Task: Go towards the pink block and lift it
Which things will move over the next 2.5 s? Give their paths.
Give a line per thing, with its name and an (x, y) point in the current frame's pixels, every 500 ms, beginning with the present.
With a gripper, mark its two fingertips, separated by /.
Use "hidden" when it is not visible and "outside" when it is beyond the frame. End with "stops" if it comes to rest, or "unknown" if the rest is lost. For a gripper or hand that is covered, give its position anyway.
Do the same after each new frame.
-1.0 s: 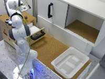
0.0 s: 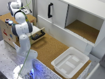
gripper: (22, 17)/(17, 18) (23, 17)/(17, 19) (23, 16)/(18, 18) (23, 15)/(18, 17) (23, 17)/(18, 19) (24, 18)/(18, 20)

